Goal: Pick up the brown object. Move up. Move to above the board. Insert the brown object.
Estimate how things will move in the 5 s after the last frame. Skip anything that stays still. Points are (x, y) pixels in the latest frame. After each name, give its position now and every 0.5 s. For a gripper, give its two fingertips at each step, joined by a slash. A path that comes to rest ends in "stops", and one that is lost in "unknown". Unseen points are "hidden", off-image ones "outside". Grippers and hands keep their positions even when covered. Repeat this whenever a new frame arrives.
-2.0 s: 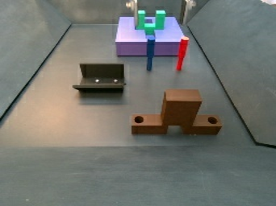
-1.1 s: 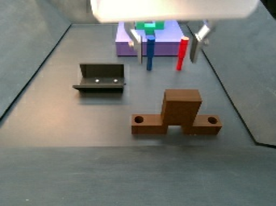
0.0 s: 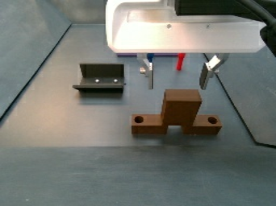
gripper: (150, 85)/(198, 86) (153, 92)/(200, 93) (156, 94)/(203, 94) (157, 98)/(203, 99) (156, 105)/(199, 105) (156, 105)/(199, 105) (156, 108)/(199, 107) (157, 105)/(201, 105) (169, 105)/(189, 105) (172, 105)/(192, 105) (169, 102)/(189, 101)

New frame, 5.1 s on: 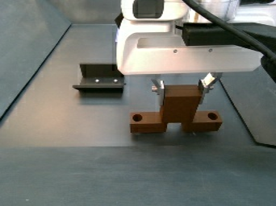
brown T-shaped block with two holes: (178, 111) (188, 74) (198, 38) (204, 16) hidden hidden hidden hidden hidden hidden (156, 0)
gripper: (168, 101)/(188, 101) (173, 81)/(195, 81) outside outside outside outside outside outside outside outside outside

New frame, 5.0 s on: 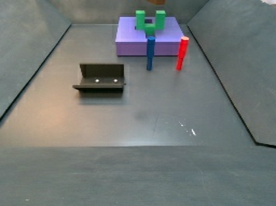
brown T-shaped block with two holes: (156, 0) (155, 2) (154, 4) (153, 6) (153, 8) (153, 11) (151, 15) (149, 19) (150, 22) (149, 22) (148, 24)
gripper: outside outside outside outside outside outside outside outside/(148, 3) (148, 3)/(149, 6) (149, 3)/(149, 6) (144, 7)/(144, 10)

